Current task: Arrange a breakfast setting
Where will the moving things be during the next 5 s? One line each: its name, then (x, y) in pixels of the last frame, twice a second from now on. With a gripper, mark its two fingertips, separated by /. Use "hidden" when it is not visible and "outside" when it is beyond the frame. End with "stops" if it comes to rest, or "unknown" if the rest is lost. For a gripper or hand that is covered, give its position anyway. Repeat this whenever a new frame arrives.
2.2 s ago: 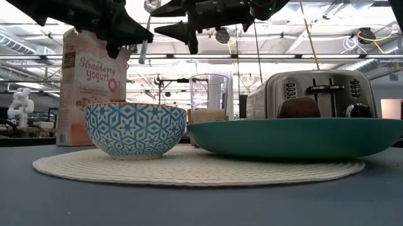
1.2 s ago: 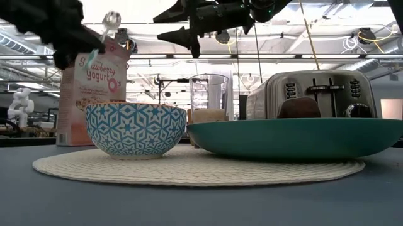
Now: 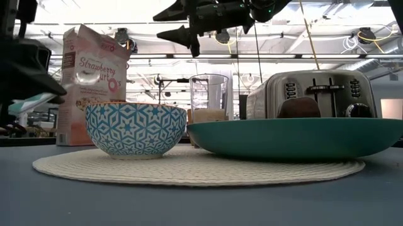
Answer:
spoon with light blue handle: (54, 94) (54, 110) (54, 126) (55, 140) (61, 145) (68, 150) stops
robot's left gripper: (68, 91)/(69, 87) (70, 128)/(72, 124) (59, 148)/(63, 144) (61, 154)/(65, 151) (56, 161)/(72, 149) (54, 160)/(72, 146) (54, 149)/(71, 134) (66, 132)/(82, 116) (97, 92)/(107, 73) (120, 40)/(121, 22) (126, 11)/outside
robot's right gripper: (154, 23)/(158, 38) (154, 22)/(158, 37) (154, 22)/(158, 37) (154, 22)/(158, 37) (154, 22)/(158, 37) (154, 23)/(158, 38) (154, 23)/(158, 38) (154, 23)/(158, 38) (154, 22)/(158, 37) (158, 9)/(159, 25) outside

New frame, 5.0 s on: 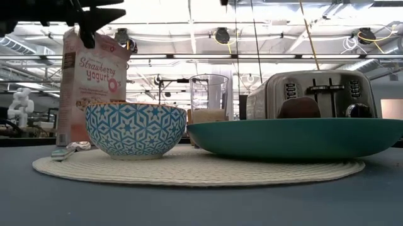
robot's left gripper: (126, 11)/outside (109, 23)/(108, 15) (97, 40)/(96, 34) (93, 48)/(91, 42) (102, 58)/(100, 53) (100, 54)/(96, 49) stops
robot's right gripper: outside outside outside outside outside outside outside (312, 10)/(312, 10) (305, 30)/(305, 31) (301, 42)/(301, 42) (302, 66)/(302, 66)

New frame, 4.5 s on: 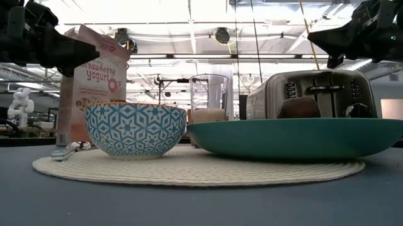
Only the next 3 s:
robot's right gripper: (301, 42)/(301, 42) (302, 66)/(302, 66) stops

